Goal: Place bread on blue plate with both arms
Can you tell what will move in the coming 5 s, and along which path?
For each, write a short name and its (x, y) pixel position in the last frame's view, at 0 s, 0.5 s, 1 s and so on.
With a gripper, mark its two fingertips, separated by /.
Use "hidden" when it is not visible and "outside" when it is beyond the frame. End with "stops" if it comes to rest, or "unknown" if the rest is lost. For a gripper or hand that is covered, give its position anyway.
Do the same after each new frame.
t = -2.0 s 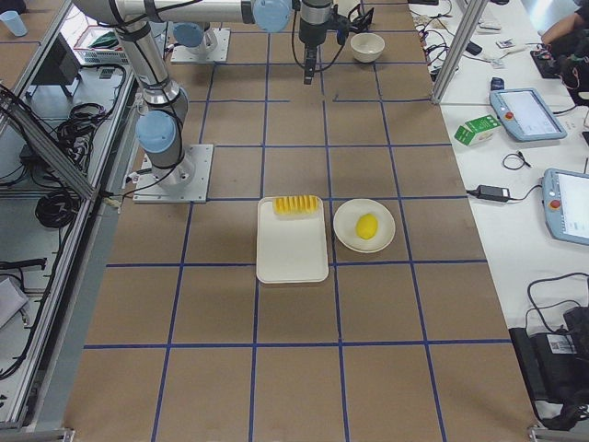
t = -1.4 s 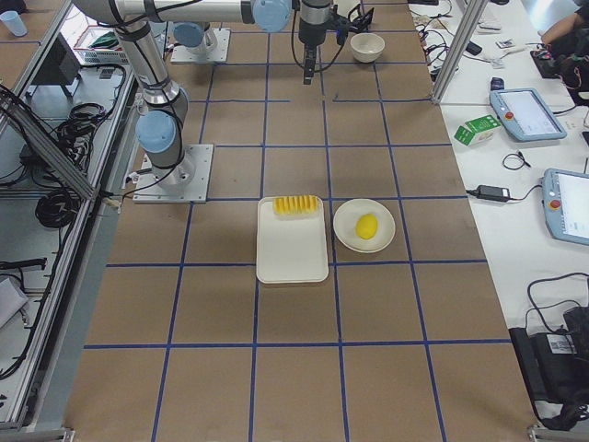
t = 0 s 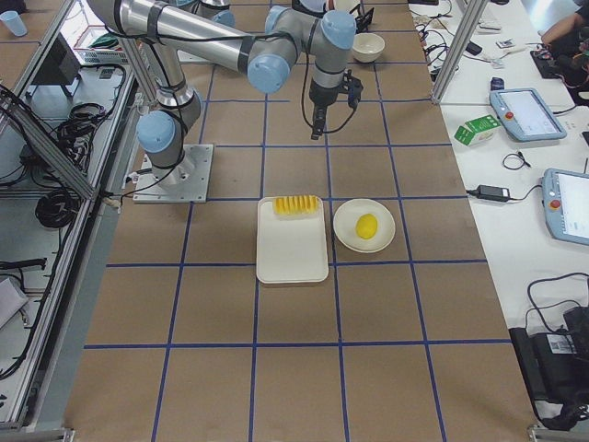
yellow ridged bread: (296, 204) (296, 204) (296, 204) (296, 204) (296, 204) (296, 204) (297, 204) (300, 199) (303, 195) (311, 172) (321, 137)
blue plate: (314, 2) (314, 2) (314, 2) (314, 2) hidden hidden hidden hidden (315, 56) (313, 66) (311, 81)
right gripper: (315, 140)/(317, 133) (314, 162)/(315, 154) (312, 184)/(314, 176) (311, 207)/(313, 198) (309, 209)/(310, 201) (306, 211)/(308, 202) (304, 211)/(306, 203) (308, 205)/(310, 197) (312, 199)/(314, 192) (320, 175)/(321, 168) (329, 139)/(330, 133)
left gripper: outside outside outside outside outside outside outside outside (309, 43)/(309, 39) (309, 52)/(309, 47) (307, 65)/(307, 60)

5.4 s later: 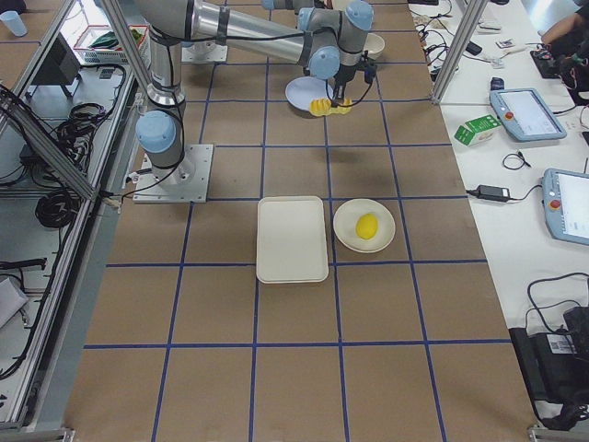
yellow ridged bread: (330, 107) (325, 99) (319, 91) (314, 88) (313, 90) stops
right gripper: (337, 108)/(338, 102) (331, 100)/(331, 95) (324, 93)/(325, 88) (319, 91)/(319, 85) (319, 92)/(319, 86) (318, 93)/(318, 87) (320, 90)/(320, 83) (321, 87)/(321, 80) (320, 87)/(320, 80) stops

